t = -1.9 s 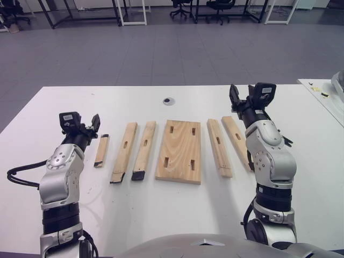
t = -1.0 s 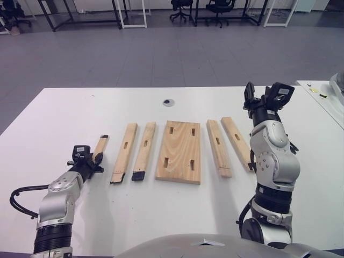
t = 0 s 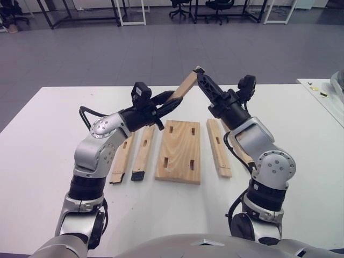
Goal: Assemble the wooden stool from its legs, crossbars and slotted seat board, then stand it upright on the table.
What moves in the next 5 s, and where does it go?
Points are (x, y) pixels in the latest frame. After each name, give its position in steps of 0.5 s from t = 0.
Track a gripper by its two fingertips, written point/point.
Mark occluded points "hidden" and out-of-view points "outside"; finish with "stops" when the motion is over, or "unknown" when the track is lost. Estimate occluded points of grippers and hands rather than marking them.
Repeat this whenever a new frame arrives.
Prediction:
short wooden crossbar: (182, 89) (188, 94) (210, 101) (233, 116) (226, 124) (226, 126) (224, 129) (225, 129) (225, 130) (225, 101) (226, 65)
plain wooden leg: (219, 148) (219, 148) (219, 148) (219, 148) (219, 148) (220, 148) (221, 148) (221, 148) (221, 148) (208, 119) (192, 83)
left gripper: (175, 91)/(183, 97) (180, 95)/(188, 102) (170, 106)/(179, 113) (150, 117)/(159, 122) (148, 114)/(157, 120) (148, 113)/(157, 119) (146, 112)/(156, 118) (145, 112)/(155, 117) (145, 113)/(154, 118) (152, 90)/(161, 92) (161, 60)/(170, 59)
right gripper: (197, 73)/(204, 75) (201, 73)/(208, 75) (219, 80)/(227, 81) (238, 98)/(247, 100) (230, 106)/(238, 108) (229, 110)/(237, 111) (225, 115)/(232, 116) (217, 131)/(230, 129) (216, 149)/(230, 147) (207, 132)/(221, 129) (195, 106)/(209, 103)

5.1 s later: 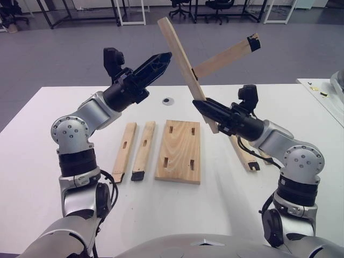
short wooden crossbar: (226, 58) (219, 71) (212, 84) (194, 101) (174, 119) (176, 135) (178, 142) (178, 147) stops
wooden leg with black-edged tenon: (124, 153) (124, 153) (124, 153) (124, 153) (124, 153) (124, 153) (124, 153) (124, 153) (124, 153) (124, 153) (117, 152)
plain wooden leg: (189, 75) (186, 91) (182, 107) (165, 118) (143, 126) (144, 134) (147, 138) (148, 142) stops
left gripper: (163, 54)/(172, 53) (164, 66)/(172, 66) (165, 78)/(173, 79) (156, 91)/(160, 96) (145, 105)/(144, 115) (150, 117)/(148, 131) (154, 123)/(151, 138) (156, 129)/(154, 144) (147, 132)/(150, 154) (140, 146)/(151, 166) (139, 153)/(153, 166)
right gripper: (192, 101)/(206, 98) (192, 115)/(204, 110) (191, 129)/(202, 123) (199, 127)/(207, 121) (211, 116)/(215, 113) (213, 114)/(217, 111) (212, 113)/(217, 110) (210, 112)/(216, 110) (212, 109)/(218, 108) (211, 111)/(218, 111) (210, 110)/(217, 111)

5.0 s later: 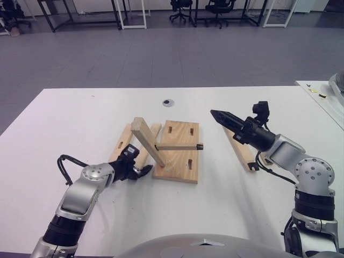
wooden leg with black-edged tenon: (117, 152) (116, 152) (110, 149) stops
wooden leg with black tenon: (145, 150) (149, 124) (169, 64) (200, 78) (202, 86) (221, 79) (225, 127) (220, 140) (215, 142) (219, 135) (220, 137)
left gripper: (139, 153)/(153, 166) (138, 129)/(147, 138) (148, 80)/(158, 88) (170, 93)/(176, 104) (171, 100)/(176, 112) (153, 72)/(160, 80) (139, 80)/(149, 86) (143, 86)/(152, 93) (149, 89)/(158, 96) (152, 90)/(160, 97) (152, 90)/(161, 98)
right gripper: (210, 110)/(217, 111) (212, 98)/(220, 98) (217, 69)/(227, 69) (234, 39)/(223, 48) (228, 48)/(219, 54) (235, 53)/(239, 54) (228, 112)/(232, 104) (223, 127)/(226, 117) (218, 130)/(220, 120) (221, 125)/(224, 114) (223, 126)/(225, 115)

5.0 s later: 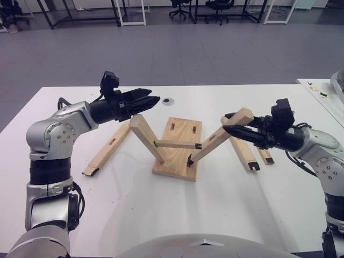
short wooden crossbar: (178, 145) (178, 145) (177, 145) (177, 145) (178, 144) (178, 144) (174, 145) (173, 145) (175, 145) (183, 142) (188, 139)
wooden leg with black tenon: (220, 137) (219, 139) (218, 142) (215, 141) (212, 139) (208, 138) (204, 139) (203, 139) (204, 139) (207, 129) (208, 123)
plain wooden leg: (147, 139) (147, 139) (147, 140) (146, 141) (147, 142) (146, 144) (142, 145) (141, 145) (143, 146) (158, 149) (167, 150)
slotted wooden seat board: (180, 149) (180, 149) (178, 149) (177, 148) (176, 148) (175, 148) (172, 148) stops
left gripper: (152, 90)/(161, 98) (152, 91)/(161, 98) (153, 92)/(162, 100) (154, 93)/(163, 101) (155, 94)/(165, 101) (155, 95)/(166, 101) (156, 96)/(167, 101) (148, 91)/(162, 96) (144, 89)/(159, 94) stops
right gripper: (223, 126)/(225, 115) (221, 130)/(223, 118) (220, 136)/(222, 122) (217, 138)/(217, 123) (213, 137)/(212, 122) (208, 139)/(208, 124) (204, 147)/(207, 129) (200, 107)/(207, 79) (204, 104)/(210, 71) (196, 109)/(205, 74) (190, 110)/(200, 77)

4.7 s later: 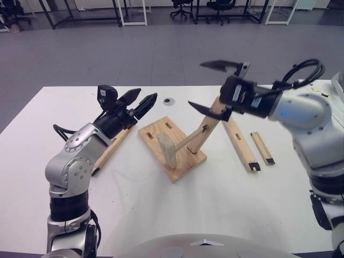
short wooden crossbar: (189, 139) (188, 140) (188, 139) (190, 136) (195, 127) (197, 124) (183, 132) (180, 135) (176, 155) (173, 164) (175, 159)
wooden leg with black tenon: (209, 123) (208, 124) (208, 124) (207, 120) (206, 111) (206, 109) (204, 120) (206, 124) (197, 133) (186, 136) (177, 133)
plain wooden leg: (168, 150) (167, 150) (166, 150) (171, 147) (186, 144) (188, 142) (160, 139) (153, 138) (151, 173) (158, 191) (174, 182)
slotted wooden seat board: (172, 149) (171, 149) (171, 149) (171, 147) (171, 146) (171, 145) (170, 142) (172, 142) (164, 160) (156, 175) (153, 180)
left gripper: (141, 89)/(157, 93) (142, 89)/(158, 93) (143, 89)/(158, 94) (144, 89)/(160, 94) (148, 93)/(163, 98) (163, 112)/(177, 121) (156, 138)/(170, 145) (122, 151)/(139, 152) (132, 131)/(152, 132) (148, 116)/(169, 119) (140, 114)/(161, 115)
right gripper: (188, 102)/(200, 64) (191, 115)/(200, 85) (194, 118)/(203, 92) (194, 94)/(211, 66) (203, 121)/(214, 100) (225, 78)/(241, 57) (217, 103)/(228, 80) (227, 114)/(245, 100) (202, 114)/(224, 103) (180, 114)/(198, 99) (182, 114)/(198, 98)

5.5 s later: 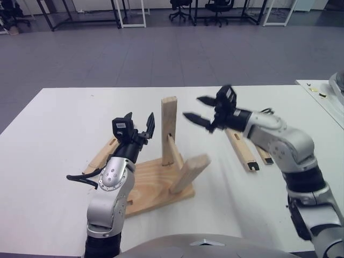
short wooden crossbar: (176, 153) (180, 145) (178, 141) (180, 127) (186, 114) stops
short wooden crossbar: (262, 148) (262, 148) hidden (262, 148) (262, 148) (262, 148) (261, 149) (260, 88) (221, 43) (183, 37) (161, 31)
wooden leg with black tenon: (169, 131) (168, 126) (164, 123) (179, 115) (208, 108) stops
plain wooden leg: (189, 174) (198, 161) (197, 153) (184, 131) (164, 113) stops
slotted wooden seat board: (151, 186) (156, 184) (155, 182) (170, 173) (192, 162) stops
left gripper: (132, 112)/(153, 112) (133, 118)/(154, 118) (133, 120)/(153, 120) (130, 119)/(151, 119) (116, 118)/(137, 117) (98, 119)/(118, 116) (101, 116)/(121, 114) (124, 64)/(142, 59) (171, 25)/(183, 21) (174, 15)/(185, 14) (147, 5)/(156, 5)
right gripper: (183, 113)/(197, 98) (198, 99)/(209, 78) (195, 148)/(199, 117) (204, 95)/(222, 69) (229, 78)/(254, 61) (251, 140)/(270, 137) (254, 146)/(266, 145) (254, 91)/(265, 87) (217, 53)/(228, 44) (191, 55)/(202, 43) (188, 59)/(201, 46)

